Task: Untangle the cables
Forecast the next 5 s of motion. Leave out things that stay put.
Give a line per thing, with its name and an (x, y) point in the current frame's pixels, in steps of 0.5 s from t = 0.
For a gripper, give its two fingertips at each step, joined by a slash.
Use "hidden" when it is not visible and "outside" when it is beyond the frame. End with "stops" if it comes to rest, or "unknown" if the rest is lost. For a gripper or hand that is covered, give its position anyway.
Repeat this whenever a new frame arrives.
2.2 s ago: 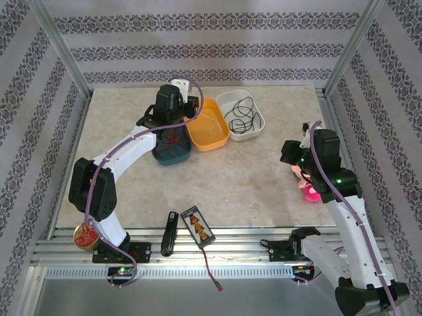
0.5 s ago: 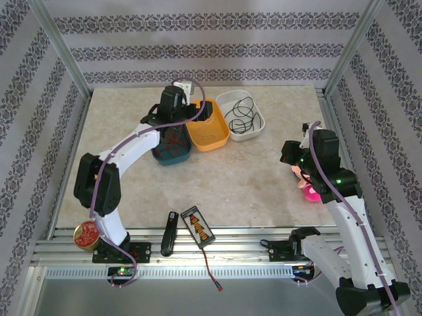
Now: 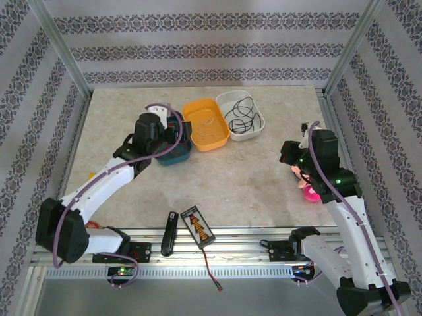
thin white cable: (265, 157) (262, 155) (248, 147) (226, 126) (218, 122) (210, 118) (206, 120) (205, 125) stops
robot's left gripper: (164, 121)/(187, 123) (142, 146)/(166, 146) (131, 158)/(155, 154) (135, 168)/(157, 162) (136, 168)/(157, 162) (135, 170)/(157, 163) stops
robot's right gripper: (285, 145)/(285, 145) (278, 145)/(278, 145) (263, 132)/(263, 132) (238, 100)/(238, 100) (221, 83)/(221, 83) (214, 88)/(214, 88) (213, 110)/(213, 110) (212, 111)/(212, 111) (204, 107)/(211, 106) (215, 115)/(227, 113) (230, 143)/(253, 142)

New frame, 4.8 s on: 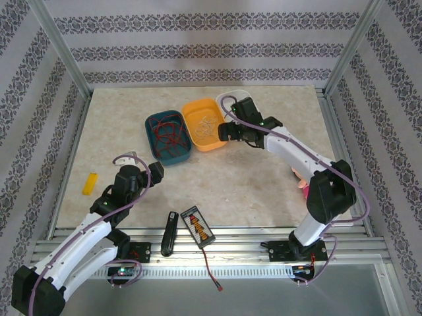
thin white cable: (237, 157) hidden hidden hidden hidden hidden (244, 159) (244, 156) (240, 150) (212, 129) (204, 127)
robot's right gripper: (224, 132)/(246, 130) (230, 156)/(253, 153) (225, 159)/(246, 156) (225, 158)/(241, 155) (230, 161)/(240, 160) (247, 166)/(248, 166) (251, 157)/(251, 157) (254, 148)/(254, 148) (244, 134)/(244, 134) (213, 118)/(213, 118) (202, 115)/(202, 115)

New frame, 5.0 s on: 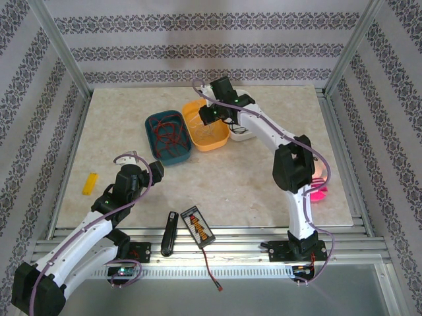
pink plush doll: (312, 178) (312, 178) (312, 178) (312, 178) (312, 178) (312, 178) (313, 177) (314, 174) (308, 166) (309, 161) (309, 160)
robot's left gripper: (135, 170)/(157, 163) (135, 169)/(157, 163) (135, 169)/(156, 163) (134, 168)/(156, 162) (128, 161)/(152, 156) (110, 155)/(136, 148) (101, 157)/(125, 150) (116, 157)/(139, 155) (126, 153)/(148, 154) (128, 142)/(150, 144) (127, 145)/(149, 146)
robot's right gripper: (202, 115)/(202, 115) (203, 123)/(203, 123) (211, 125)/(215, 123) (218, 121)/(227, 119) (246, 134)/(268, 131) (270, 150)/(296, 150) (283, 160)/(307, 163) (277, 158)/(300, 159) (271, 149)/(293, 148) (273, 142)/(295, 142) (277, 141)/(299, 142)

